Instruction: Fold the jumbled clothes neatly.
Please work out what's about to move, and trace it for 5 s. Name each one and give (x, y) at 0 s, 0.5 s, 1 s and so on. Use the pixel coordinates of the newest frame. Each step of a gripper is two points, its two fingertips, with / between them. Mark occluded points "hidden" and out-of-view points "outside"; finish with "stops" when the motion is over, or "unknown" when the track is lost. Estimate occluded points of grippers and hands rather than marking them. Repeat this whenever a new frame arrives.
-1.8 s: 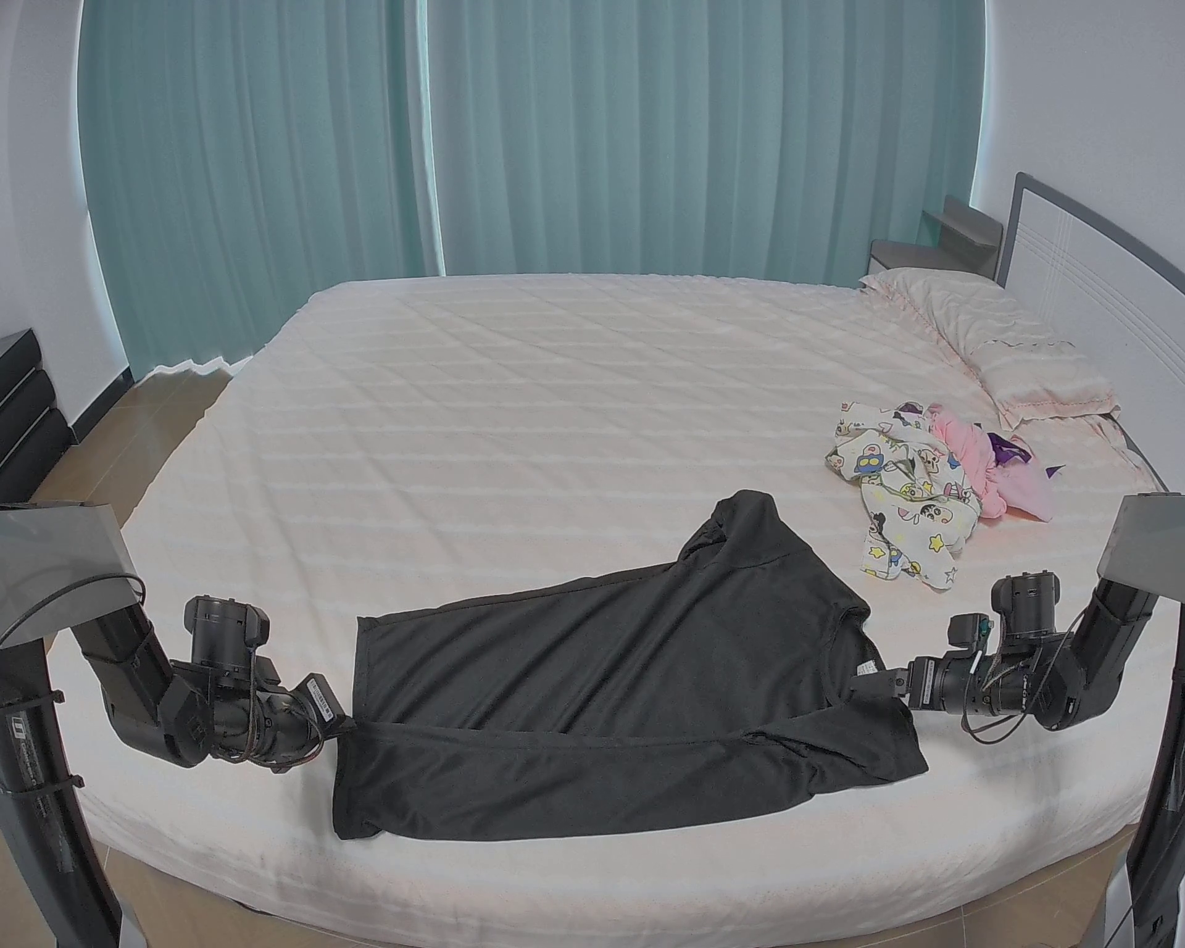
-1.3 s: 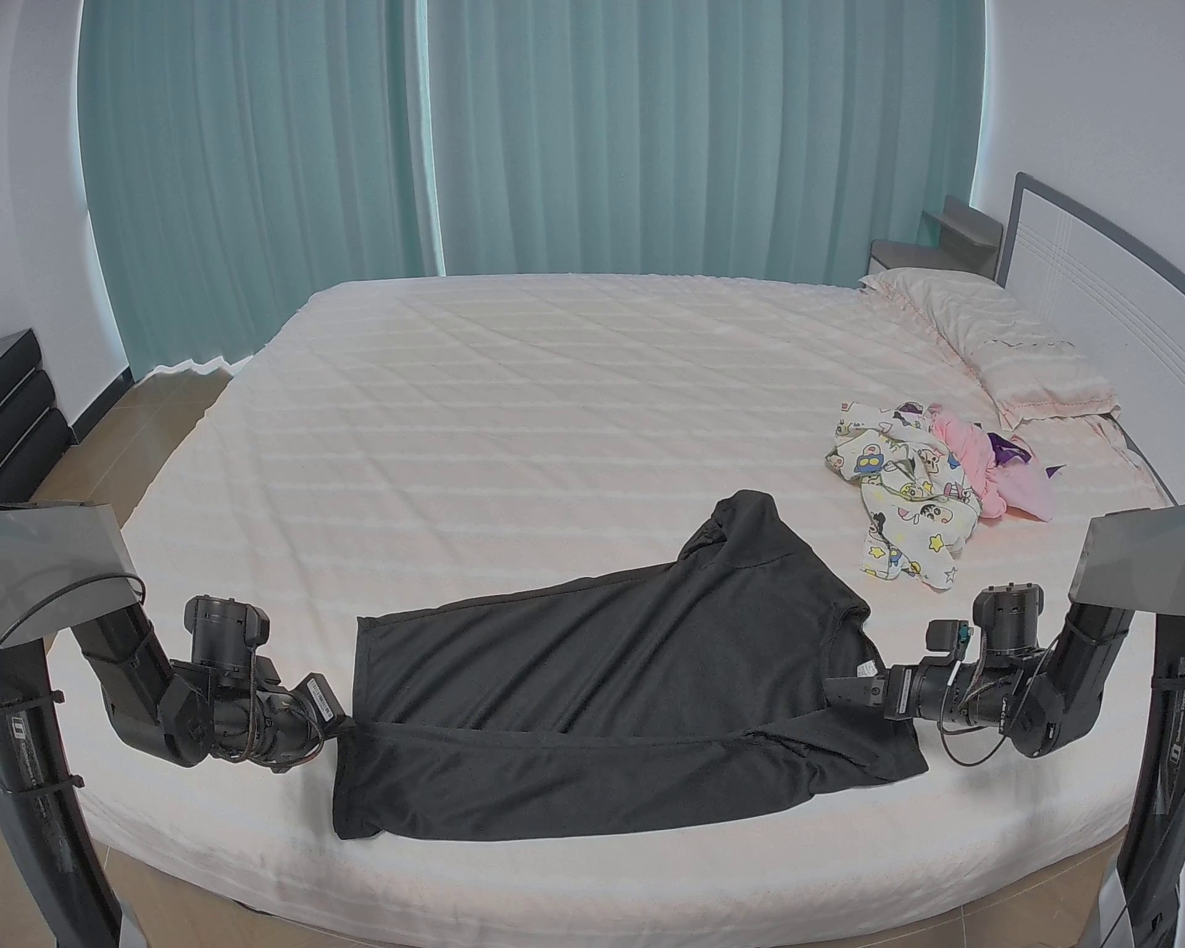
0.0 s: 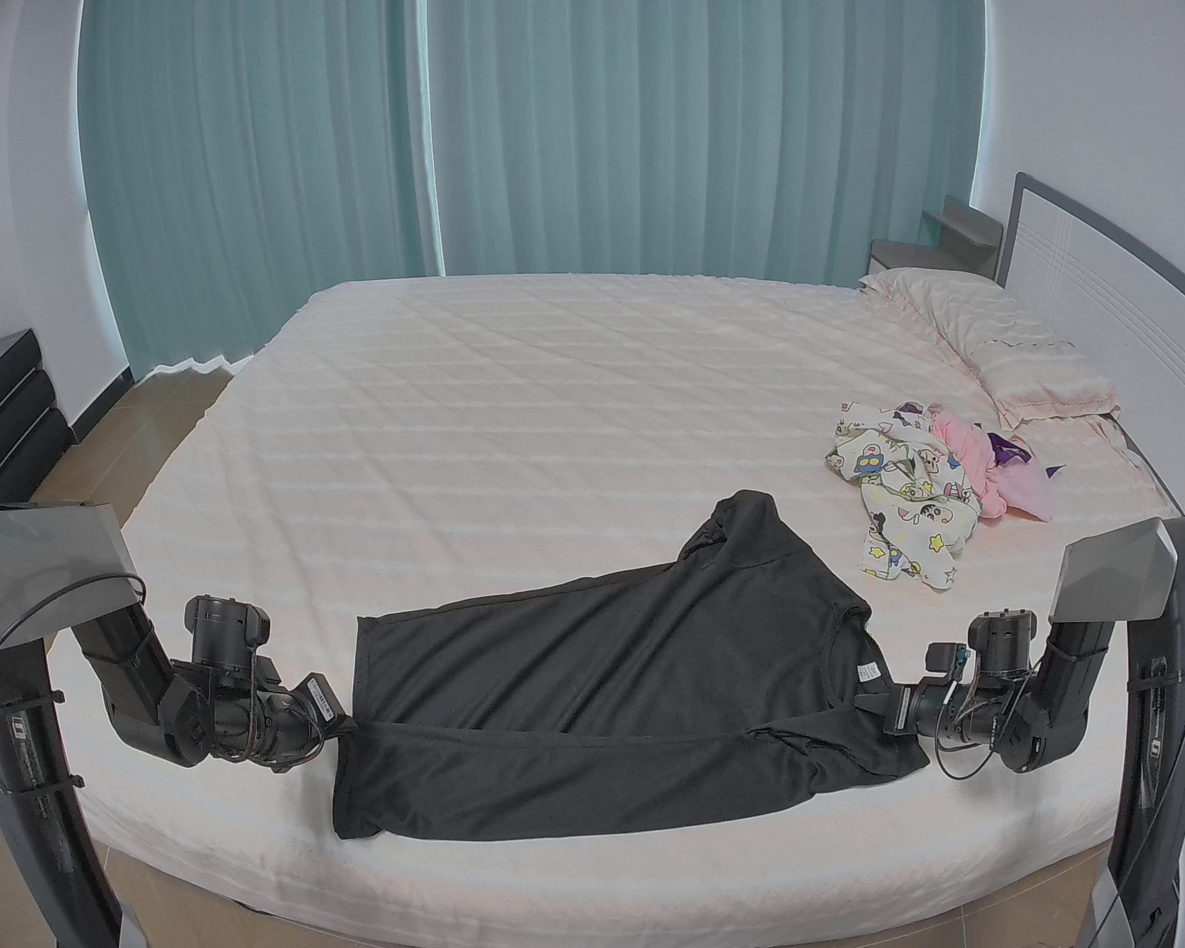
robot's left gripper: (348, 726)/(352, 723) (345, 727)/(348, 725) (343, 725)/(346, 723) (339, 728)/(343, 726) (342, 734)/(345, 732) (324, 748)/(365, 721) (337, 743)/(381, 684) (326, 710)/(360, 642) (328, 711)/(364, 645) stops
robot's right gripper: (859, 698)/(862, 698) (864, 660)/(866, 661) (855, 650)/(858, 650) (850, 641)/(853, 642) (850, 633)/(853, 634) (832, 625)/(869, 640) (861, 594)/(901, 629) (832, 655)/(879, 704) (825, 674)/(872, 723) (847, 701)/(850, 704) (846, 673)/(849, 676)

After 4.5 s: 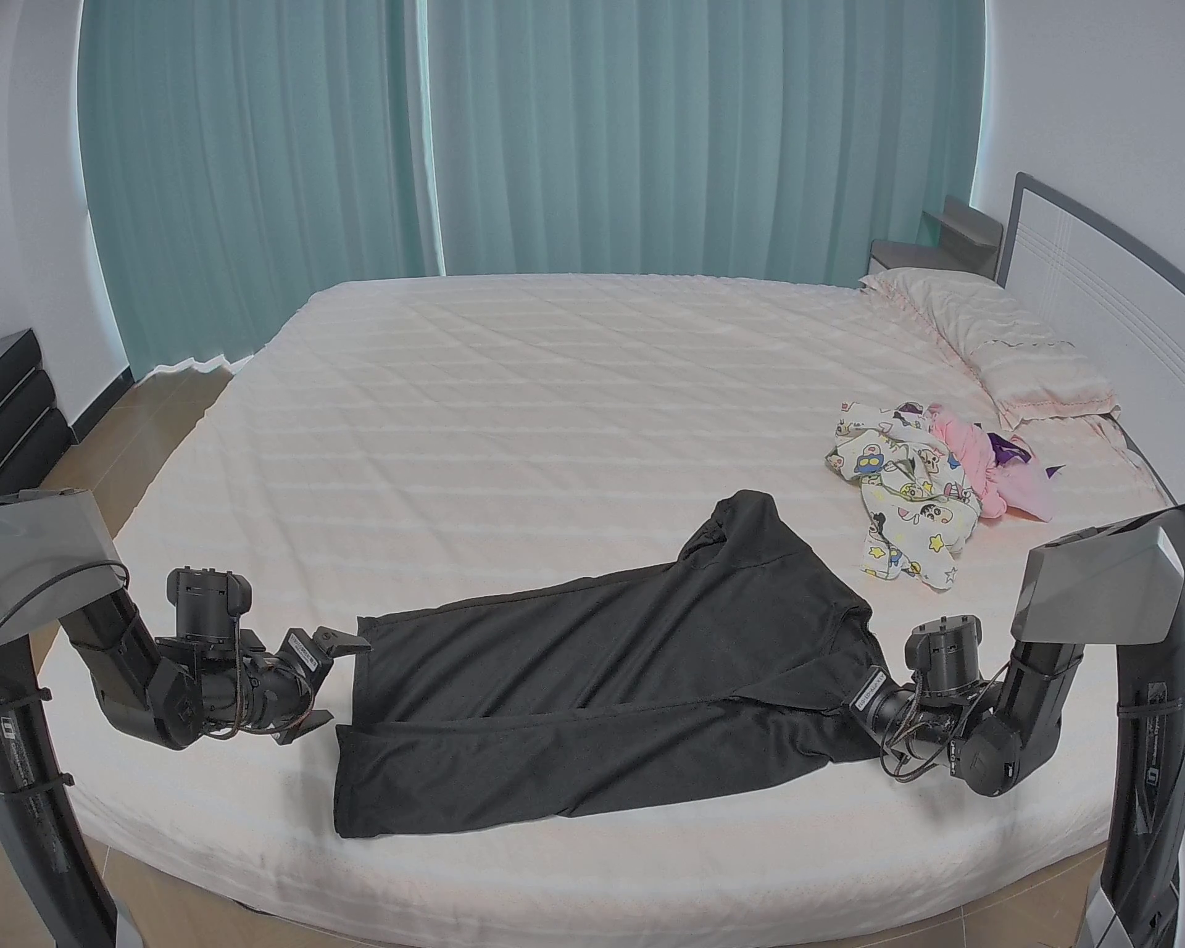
robot's right gripper: (847, 701)/(850, 704) (846, 673)/(849, 676) (830, 640)/(874, 698) (810, 675)/(862, 729) (785, 650)/(837, 703) (778, 585)/(827, 640) (791, 558)/(839, 612) (790, 627)/(842, 676) (785, 630)/(828, 681) (817, 655)/(819, 658) (832, 659)/(835, 662)

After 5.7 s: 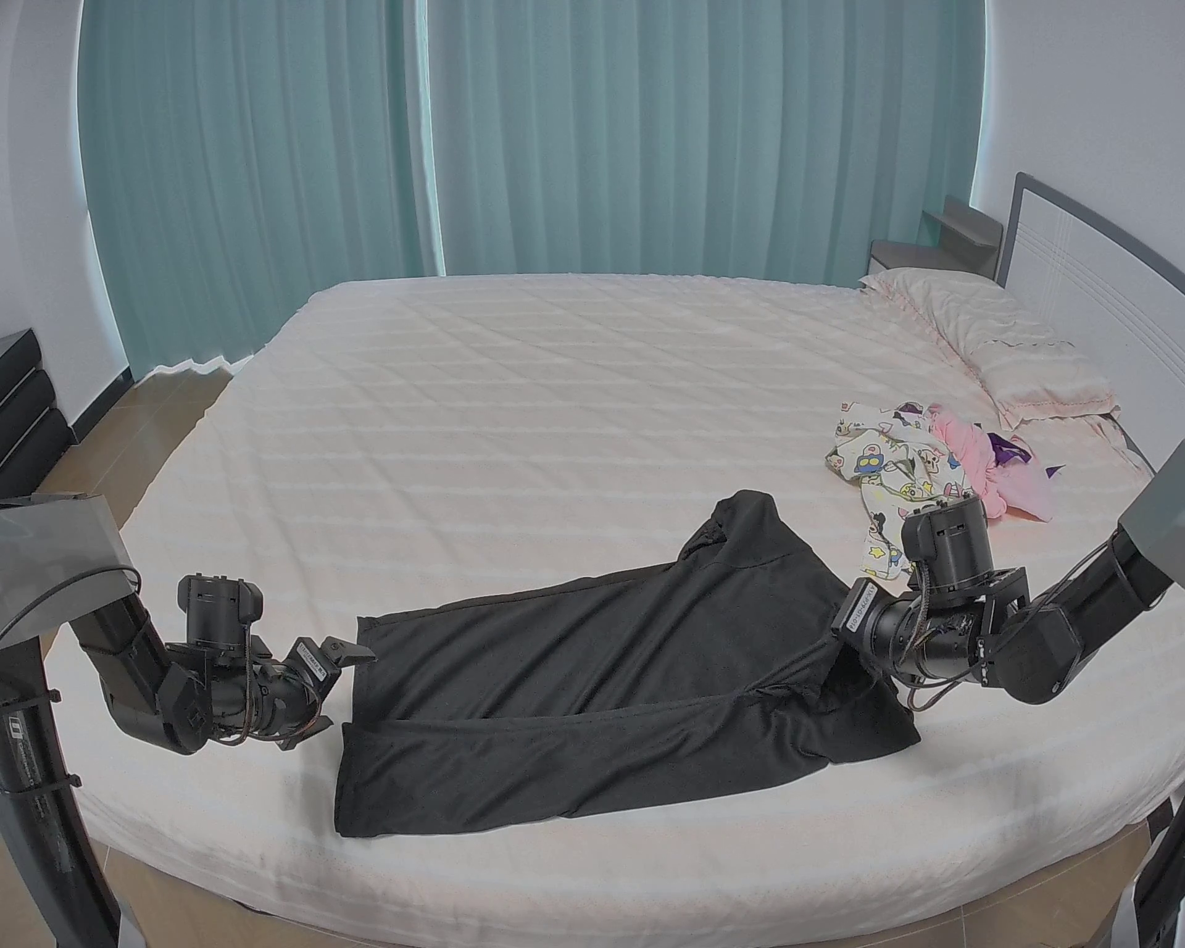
robot's left gripper: (330, 720)/(371, 657) (330, 720)/(371, 658) (330, 720)/(371, 657) (330, 723)/(375, 664) (335, 745)/(389, 704) (358, 737)/(362, 735) (336, 735)/(339, 733) (337, 737)/(341, 735) (338, 738)/(341, 736) (338, 739)/(342, 737) (310, 755)/(372, 720)
robot's right gripper: (839, 627)/(842, 630) (853, 674)/(861, 677) (829, 681)/(901, 713) (811, 650)/(870, 674) (813, 652)/(867, 675) (825, 634)/(878, 658) (831, 629)/(883, 654) (832, 638)/(880, 658) (851, 660)/(859, 663) (867, 657)/(869, 658) (846, 651)/(891, 673)

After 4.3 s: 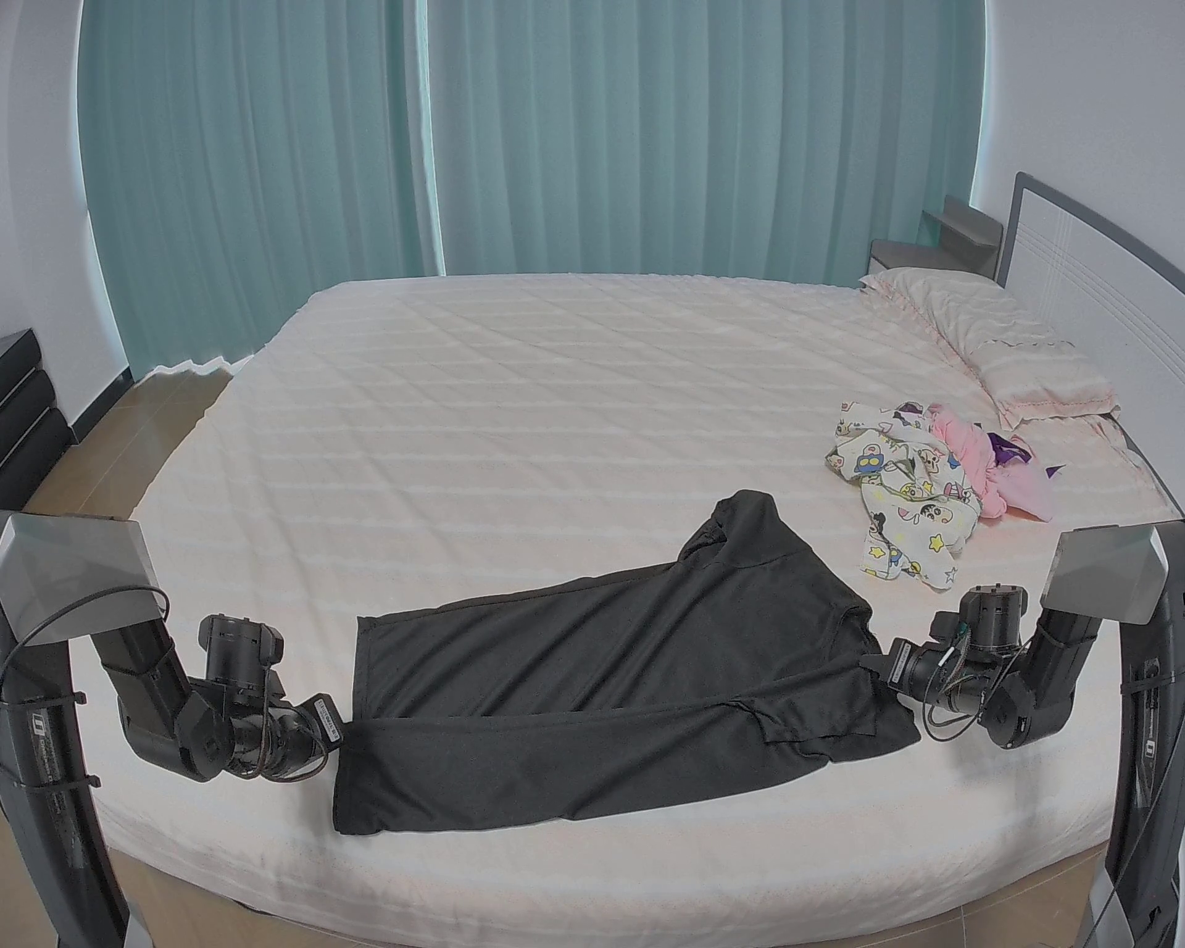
black T-shirt: (637, 685) (637, 685) (623, 685) (606, 685) (590, 694) (578, 715) (580, 726) (580, 726) (580, 710) (581, 686) (581, 683)
robot's left gripper: (338, 738)/(342, 736) (317, 750)/(364, 725) (311, 747)/(367, 705) (315, 732)/(368, 686) (309, 717)/(358, 664) (296, 725)/(348, 676) (253, 761)/(323, 732) (252, 778)/(317, 777) (252, 797)/(314, 796) (270, 790)/(334, 784) (272, 780)/(319, 776)
robot's right gripper: (865, 658)/(867, 660) (853, 656)/(878, 667) (861, 625)/(899, 660) (861, 623)/(897, 658) (859, 624)/(896, 659) (857, 627)/(894, 662) (854, 631)/(892, 666) (850, 639)/(889, 672) stops

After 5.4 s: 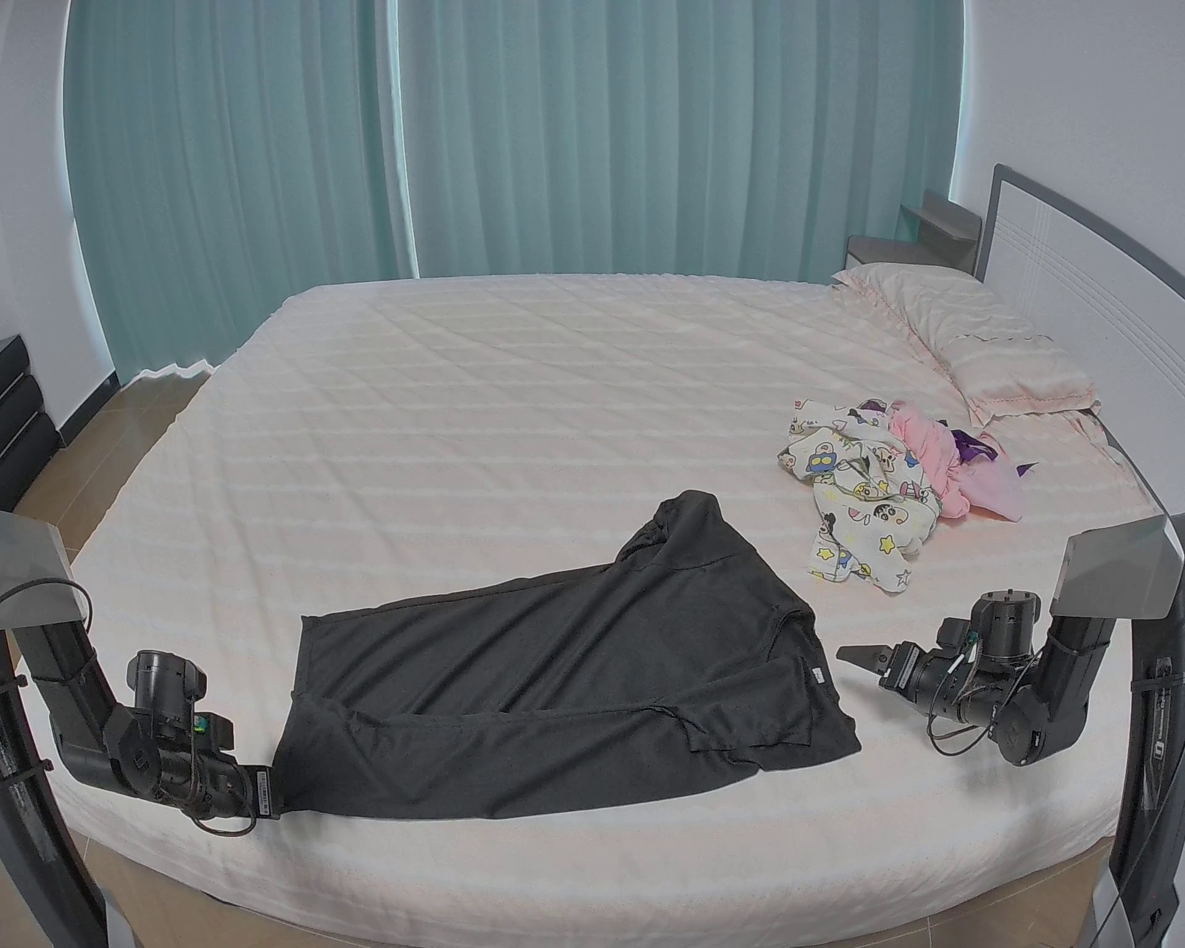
black T-shirt: (578, 683) (572, 689) (572, 689) (572, 693) (572, 700) (572, 711) (572, 711) (571, 710) (568, 709) (568, 716) (567, 723)
robot's left gripper: (276, 801)/(280, 801) (269, 828)/(276, 829) (241, 799)/(307, 800) (242, 751)/(300, 735) (244, 744)/(300, 722) (264, 704)/(314, 659) (276, 677)/(329, 639) (302, 655)/(307, 651) (279, 640)/(282, 637) stops
robot's right gripper: (841, 650)/(882, 679) (841, 651)/(882, 679) (841, 651)/(882, 679) (841, 651)/(882, 679) (841, 650)/(882, 679) (840, 651)/(881, 679) (835, 656)/(877, 684) (835, 657)/(876, 685) (836, 654)/(877, 682) (812, 614)/(860, 646) (771, 586)/(825, 618)

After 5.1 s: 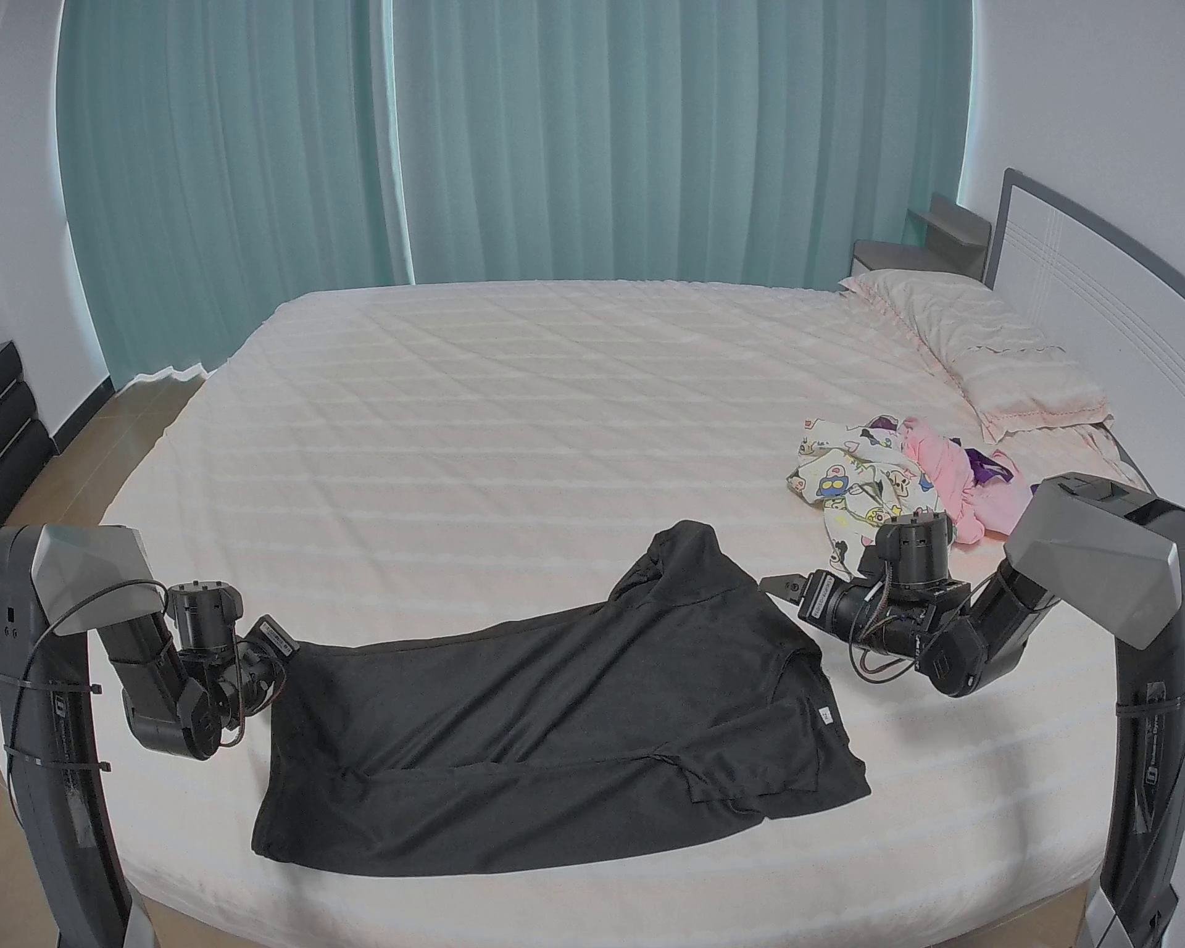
robot's left gripper: (279, 647)/(281, 644) (283, 653)/(285, 650) (285, 656)/(287, 652) (282, 651)/(284, 648) (254, 630)/(256, 627) (239, 622)/(240, 619) (234, 625)/(236, 622) (240, 628)/(242, 625) (237, 624)/(239, 621) (244, 631)/(246, 628) (242, 635)/(244, 632)
robot's right gripper: (764, 583)/(820, 613) (725, 562)/(785, 584) (711, 568)/(766, 584) (743, 572)/(746, 574) (758, 553)/(762, 554) (753, 544)/(757, 546) (747, 547)/(750, 548) (755, 560)/(758, 561) (758, 563)/(766, 567) (732, 564)/(786, 591) (719, 542)/(774, 569)

